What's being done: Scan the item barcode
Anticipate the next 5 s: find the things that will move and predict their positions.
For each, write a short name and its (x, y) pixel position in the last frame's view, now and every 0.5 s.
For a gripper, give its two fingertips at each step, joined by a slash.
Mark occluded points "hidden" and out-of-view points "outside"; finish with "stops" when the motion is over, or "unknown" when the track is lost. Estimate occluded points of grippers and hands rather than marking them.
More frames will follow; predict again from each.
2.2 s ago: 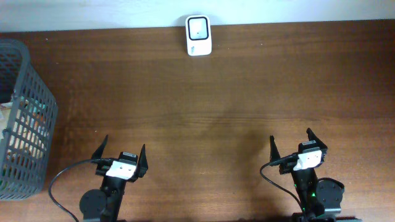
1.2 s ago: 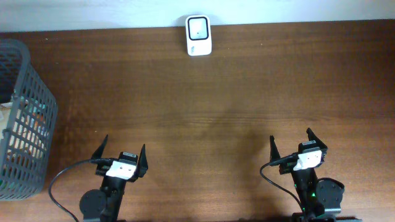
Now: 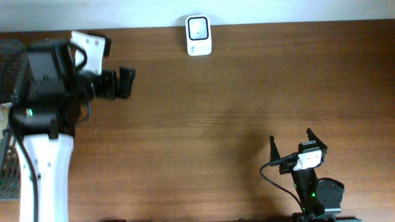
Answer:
jar with green lid: hidden hidden hidden hidden hidden hidden hidden hidden (200, 93) (224, 125) (219, 124)
robot's left gripper: (100, 63)/(137, 68) outside outside outside outside outside outside (63, 34)/(88, 24) (191, 85)/(210, 86) (218, 116)/(236, 120) (207, 116)/(234, 121)

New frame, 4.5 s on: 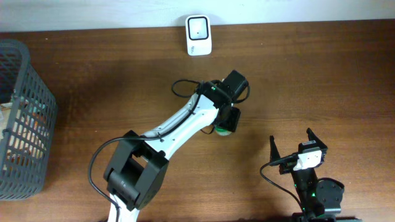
jar with green lid: (224, 125) (219, 124) stops
beige and brown food pouch: (14, 127) (14, 127) (14, 127) (14, 127) (14, 126) (15, 123) (14, 119) hidden hidden hidden (186, 120)
robot's left gripper: (218, 116)/(236, 120) (207, 116)/(234, 121) (49, 47)/(83, 28) outside outside outside/(5, 135) outside outside (146, 85)/(146, 85) (173, 111)/(197, 99) outside/(33, 46)

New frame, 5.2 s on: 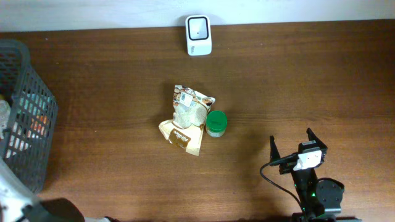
white tube with gold cap: (9, 126) (9, 126) (9, 126) (9, 126) (8, 125) (82, 65) (174, 66) (240, 99) (250, 118) (252, 122) (252, 122)
robot's left gripper: outside outside/(2, 140) outside/(7, 136) outside/(7, 134) outside outside (194, 74)/(194, 74) (248, 106)/(248, 106) (224, 71)/(244, 74) outside outside/(8, 106)

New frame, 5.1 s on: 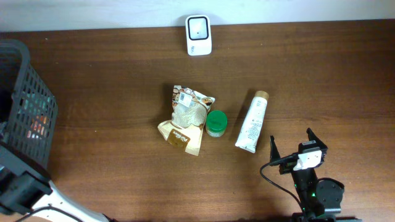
teal packet: (33, 106) (47, 98) (60, 89) (73, 81) (149, 114) stops
small orange packet: (37, 128) (37, 128) (37, 128) (37, 128) (37, 128) (37, 128) (37, 128) (37, 128) (34, 114) (44, 69) (131, 107)
robot's left gripper: (0, 128)/(13, 107) (10, 119)/(22, 103) (2, 107)/(3, 107) (61, 74)/(61, 74) (139, 100)/(161, 102) outside outside/(8, 125) (27, 135)/(38, 128) (11, 120)/(11, 120) (64, 53)/(64, 53) (128, 102)/(128, 102)

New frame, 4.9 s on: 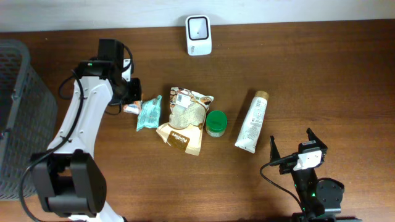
white tube with gold cap: (252, 122) (252, 122) (252, 122) (252, 122) (252, 122) (252, 122) (247, 122) (247, 121) (248, 121) (246, 121) (261, 127)
small orange packet: (133, 104) (125, 119) (125, 118) (125, 118) (125, 118) (125, 118) (125, 118) hidden hidden hidden (125, 118)
robot's left gripper: (132, 98)/(132, 98) (113, 116)/(129, 111) (124, 78)/(147, 74) (158, 76)/(181, 80) (161, 75)/(184, 80) (168, 75)/(189, 80) (169, 79)/(189, 83) (172, 73)/(192, 78) (199, 64)/(219, 73) (199, 67)/(218, 76) (219, 74)/(236, 84)
robot's right gripper: (272, 137)/(305, 130) (272, 137)/(305, 130) (271, 137)/(303, 129) (273, 120)/(305, 113) (287, 106)/(298, 116) (266, 123)/(272, 126) (247, 121)/(247, 121) (274, 108)/(286, 116) (247, 130)/(258, 136) (244, 128)/(244, 129) (264, 138)/(265, 138)

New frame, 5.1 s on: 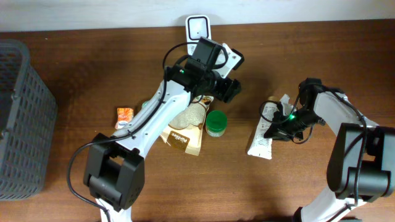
white tube with gold cap: (265, 129) (267, 130) (266, 129) (265, 129) (265, 129) (265, 127) (263, 121) (260, 115) (251, 98) (231, 63) (210, 28)
robot's left gripper: (224, 73)/(242, 84) (233, 76)/(249, 86) (228, 86)/(245, 95) (245, 99)/(255, 102) (264, 109)/(266, 109) (257, 117)/(260, 117) (256, 118)/(258, 118) (244, 95)/(246, 95) (142, 48)/(154, 47) (112, 58)/(142, 53) (111, 58)/(142, 52)
robot's right gripper: (267, 137)/(268, 138) (279, 117)/(288, 122) (274, 112)/(286, 116) (281, 123)/(290, 131) (279, 127)/(288, 135) (266, 131)/(275, 137) (255, 134)/(259, 137) (267, 133)/(267, 133) (226, 116)/(226, 116) (218, 55)/(218, 55) (216, 30)/(216, 29)

